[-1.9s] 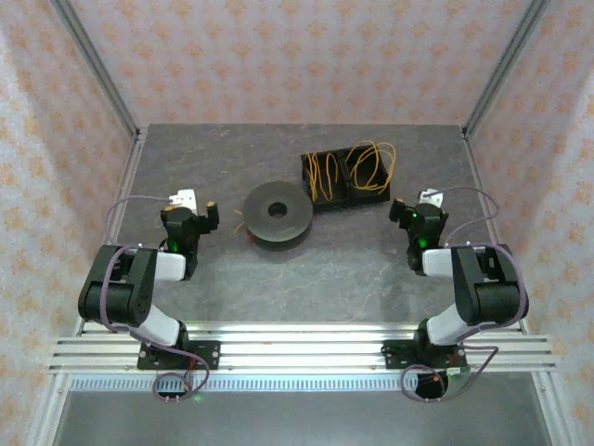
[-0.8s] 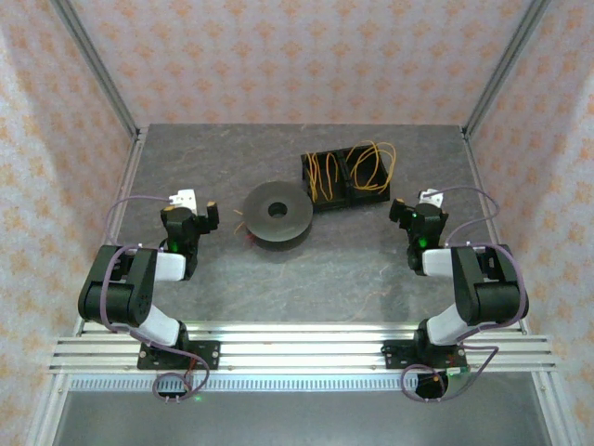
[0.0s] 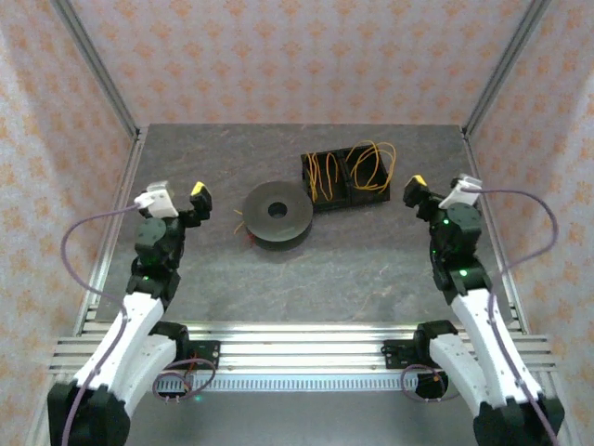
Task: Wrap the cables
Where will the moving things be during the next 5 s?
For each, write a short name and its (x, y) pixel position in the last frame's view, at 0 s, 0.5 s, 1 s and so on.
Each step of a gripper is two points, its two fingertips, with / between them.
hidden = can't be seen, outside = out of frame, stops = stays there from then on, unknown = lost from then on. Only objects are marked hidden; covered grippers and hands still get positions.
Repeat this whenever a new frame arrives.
dark gray cable spool: (278, 215) (278, 215) (278, 215) (280, 210) (273, 207) (250, 196) (254, 209) stops
thick yellow cable: (321, 176) (321, 176) (321, 176) (324, 177) (326, 177) (326, 177) (326, 177) (326, 177) (326, 177) (330, 166) (341, 172)
robot's left gripper: (163, 190)/(199, 184) (198, 222)/(220, 209) (233, 233)/(242, 216) (251, 215)/(253, 209) (250, 206)/(250, 206) (224, 179)/(224, 179) (250, 200)/(250, 200) (262, 195)/(269, 195) (255, 189)/(289, 189) (218, 192)/(254, 187) (206, 203)/(238, 198)
robot's right gripper: (419, 178)/(454, 190) (417, 201)/(444, 221) (386, 224)/(404, 240) (384, 227)/(400, 241) (381, 222)/(401, 241) (358, 202)/(383, 218) (346, 181)/(362, 186) (333, 170)/(349, 175) (332, 171)/(337, 173) (345, 141)/(345, 141) (367, 171)/(367, 171)

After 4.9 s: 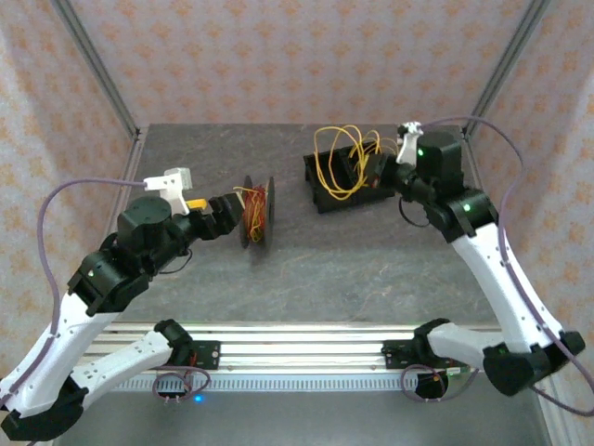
thick yellow cable: (340, 163) (343, 196) (333, 203) (322, 210) (312, 209) (302, 202) (291, 195) (313, 193) (323, 198) (338, 197) (343, 200)
robot's left gripper: (206, 201)/(238, 195) (236, 207)/(258, 205) (265, 209)/(293, 209) (281, 209)/(309, 195) (289, 208)/(306, 197) (257, 192)/(257, 192) (205, 184)/(205, 184) (191, 182)/(191, 182) (283, 181)/(283, 181) (307, 172)/(307, 172) (304, 175)/(304, 175)
robot's right gripper: (366, 161)/(366, 161) (362, 200)/(362, 200) (351, 215)/(351, 215) (336, 214)/(336, 214) (337, 211)/(337, 211) (364, 209)/(364, 209) (394, 211)/(394, 211) (432, 210)/(432, 210) (383, 227)/(395, 228) (369, 230)/(391, 230) (332, 210)/(348, 209)

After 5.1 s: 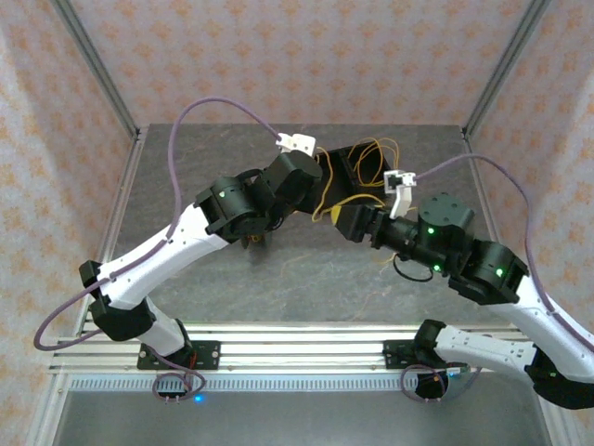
thick yellow cable: (343, 202) (332, 198) (328, 203) (328, 214) (328, 223) (327, 227) (322, 229) (320, 226) (317, 214) (313, 202) (314, 201)
robot's left gripper: (303, 175)/(303, 175) (290, 168)/(290, 168) (276, 166)/(276, 166) (289, 181)/(289, 181) (288, 188)/(288, 188) (289, 190)/(289, 190) (291, 192)/(291, 192) (266, 186)/(303, 199) (249, 200)/(283, 218) (266, 181)/(279, 186) (254, 183)/(283, 198)
robot's right gripper: (334, 210)/(351, 209) (353, 252)/(385, 256) (402, 231)/(426, 239) (313, 201)/(327, 202) (302, 186)/(311, 184) (302, 189)/(308, 187) (303, 182)/(305, 181) (312, 183)/(312, 183) (313, 181)/(313, 181) (306, 191)/(306, 191) (314, 191)/(314, 191)

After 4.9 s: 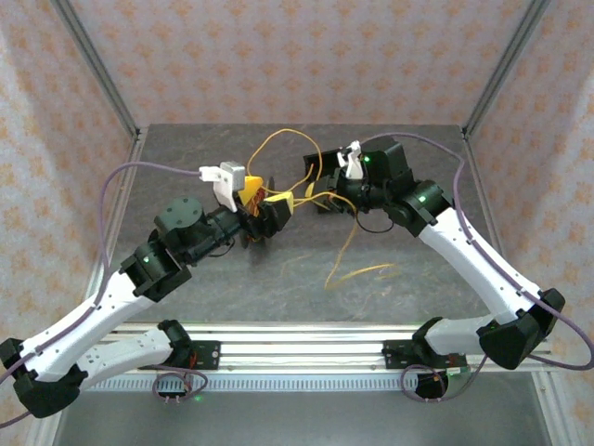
thick yellow cable: (313, 200) (317, 204) (328, 203) (344, 198) (315, 211) (319, 201) (314, 209) (315, 220) (316, 218) (309, 218) (302, 220)
robot's left gripper: (261, 179)/(290, 193) (245, 185)/(273, 199) (272, 175)/(284, 178) (255, 177)/(255, 177) (243, 203)/(243, 203) (276, 192)/(276, 192) (278, 195)/(278, 195) (281, 201)/(281, 201) (280, 200)/(283, 201) (240, 195)/(273, 206) (271, 193)/(281, 195)
robot's right gripper: (308, 195)/(308, 195) (315, 191)/(315, 191) (310, 195)/(310, 195) (348, 179)/(348, 179) (346, 174)/(361, 174) (333, 182)/(355, 179) (315, 178)/(333, 160) (296, 179)/(310, 154) (299, 161)/(299, 161) (306, 161)/(306, 161) (311, 168)/(311, 168)

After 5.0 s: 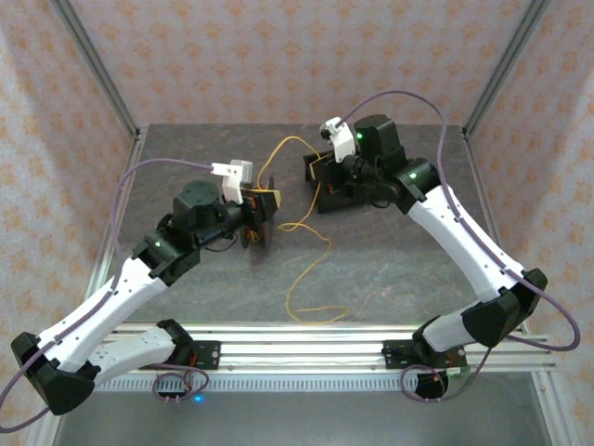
thick yellow cable: (302, 220) (325, 211) (316, 217) (302, 228) (289, 237) (283, 237) (289, 238) (285, 240) (277, 237) (276, 237) (270, 233)
robot's left gripper: (277, 193)/(279, 193) (252, 194)/(252, 194) (232, 204)/(260, 214) (176, 208)/(219, 210) (182, 213)/(222, 211) (204, 211)/(241, 208) (215, 215)/(247, 213) (214, 217)/(247, 216) (221, 213)/(251, 213) (224, 207)/(250, 208) (224, 205)/(250, 205)
robot's right gripper: (313, 167)/(313, 167) (343, 160)/(343, 160) (335, 161)/(335, 161) (312, 179)/(312, 179) (318, 202)/(318, 202) (324, 201)/(324, 201) (324, 204)/(324, 204) (322, 213)/(322, 213) (319, 207)/(319, 207) (320, 204)/(320, 204) (313, 203)/(313, 203)

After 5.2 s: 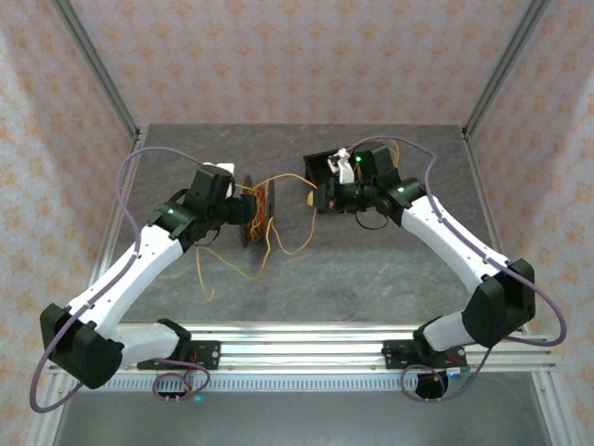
thick yellow cable: (267, 231) (268, 230) (259, 224) (254, 228) (252, 229) (250, 229) (250, 229) (249, 229) (245, 228) (241, 229) (239, 230)
robot's right gripper: (310, 202)/(310, 202) (312, 199)/(312, 199) (306, 196)/(306, 196) (297, 210)/(297, 210) (298, 201)/(298, 201) (301, 207)/(301, 207) (303, 208)/(303, 208) (297, 206)/(297, 206) (292, 207)/(292, 207) stops

